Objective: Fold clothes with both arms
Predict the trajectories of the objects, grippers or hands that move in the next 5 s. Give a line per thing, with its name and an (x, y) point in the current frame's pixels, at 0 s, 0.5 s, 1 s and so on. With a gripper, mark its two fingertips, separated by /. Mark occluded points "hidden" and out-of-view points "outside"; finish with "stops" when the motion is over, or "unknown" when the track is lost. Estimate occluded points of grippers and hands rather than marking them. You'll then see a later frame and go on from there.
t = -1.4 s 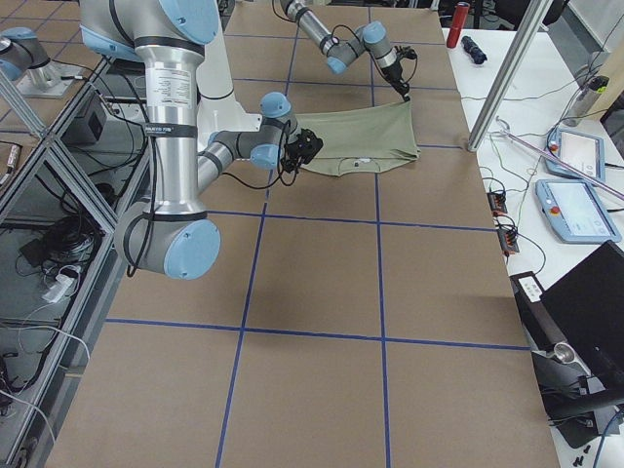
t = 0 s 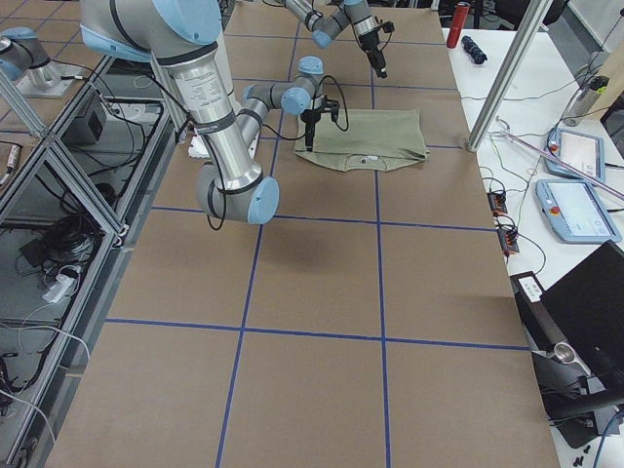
robot's left gripper: (380, 78)/(384, 79) (378, 78)/(382, 79) (377, 78)/(381, 79) (376, 78)/(381, 79) (375, 77)/(379, 78) (373, 74)/(377, 75) (371, 72)/(375, 72) (365, 69)/(369, 69) stops
robot's right gripper: (311, 136)/(310, 151) (309, 139)/(312, 152) (307, 142)/(310, 155) (304, 143)/(307, 156) (304, 151)/(307, 164) (297, 172)/(302, 185) (305, 160)/(311, 174) (324, 146)/(329, 158) (327, 143)/(333, 155) (325, 147)/(328, 154) (325, 152)/(325, 152)

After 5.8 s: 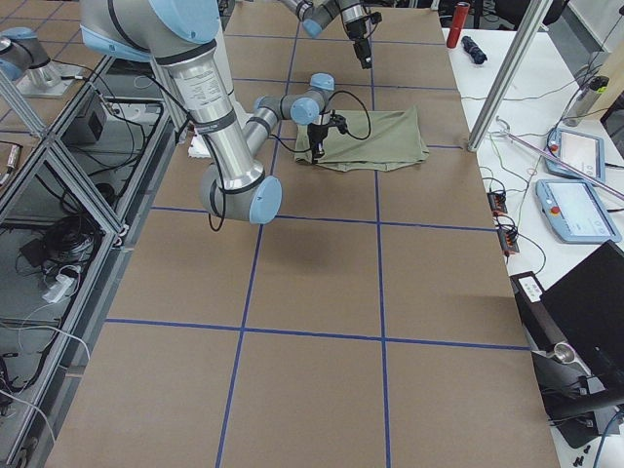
robot's left gripper: (365, 69)/(369, 69) (365, 69)/(369, 69) (365, 69)/(369, 69) (365, 69)/(369, 69) (365, 69)/(369, 69) (365, 69)/(369, 69) (365, 69)/(369, 68) (366, 67)/(369, 67) (364, 66)/(368, 65) (350, 67)/(357, 65) (319, 86)/(326, 86)
robot's right gripper: (315, 163)/(315, 164) (318, 156)/(321, 164) (316, 141)/(310, 156) (314, 142)/(303, 157) (313, 147)/(302, 160) (313, 150)/(303, 162) (312, 154)/(305, 161) (310, 157)/(309, 157) (309, 151)/(309, 152) (302, 148)/(301, 149) (298, 147)/(297, 148)

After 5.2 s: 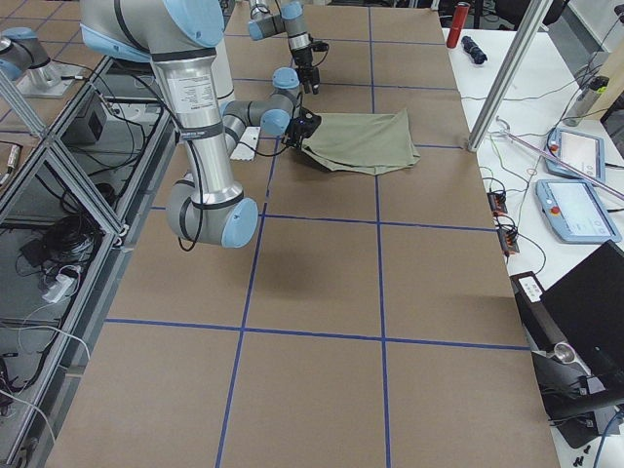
olive green shirt: (357, 141) (357, 141) (357, 141) (357, 141) (357, 141) (355, 141) (349, 140) (344, 139) (352, 140) (359, 142) (364, 144)
robot's left gripper: (309, 94)/(316, 95) (299, 105)/(306, 107) (291, 110)/(297, 113) (289, 113)/(294, 116) (290, 115)/(293, 116) (291, 115)/(291, 115) (287, 103)/(287, 103) (294, 83)/(294, 83) (339, 79)/(340, 79) (366, 86)/(367, 86) (379, 97)/(379, 97)
robot's right gripper: (297, 147)/(297, 148) (297, 147)/(296, 148) (297, 147)/(296, 148) (297, 147)/(296, 148) (297, 146)/(296, 147) (297, 146)/(296, 147) (289, 143)/(288, 143) (296, 129)/(295, 130) (335, 130)/(334, 131) (365, 139)/(364, 140) (379, 148)/(378, 149)

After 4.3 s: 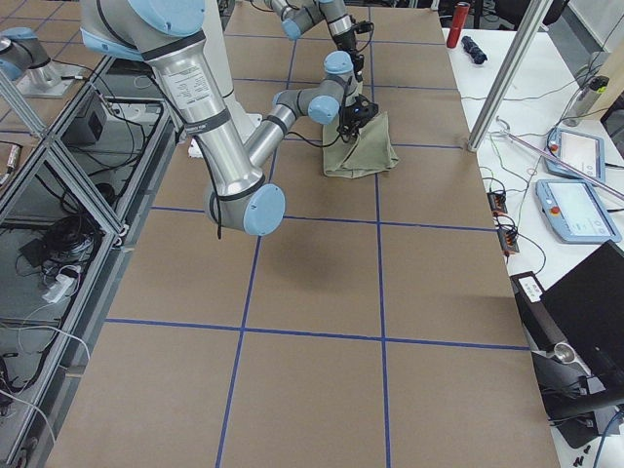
robot's left gripper: (360, 83)/(361, 83) (374, 93)/(375, 93) (396, 99)/(399, 100) (403, 89)/(408, 91) (394, 64)/(395, 67) (390, 25)/(388, 29) outside outside outside outside outside/(341, 0)
robot's right gripper: (357, 136)/(356, 137) (375, 146)/(374, 146) (396, 158)/(392, 164) (423, 170)/(415, 188) (432, 209)/(429, 233) (429, 254)/(433, 284) (391, 285)/(396, 319) (375, 286)/(378, 319) (367, 295)/(369, 328) (360, 302)/(360, 336) (360, 297)/(360, 332)

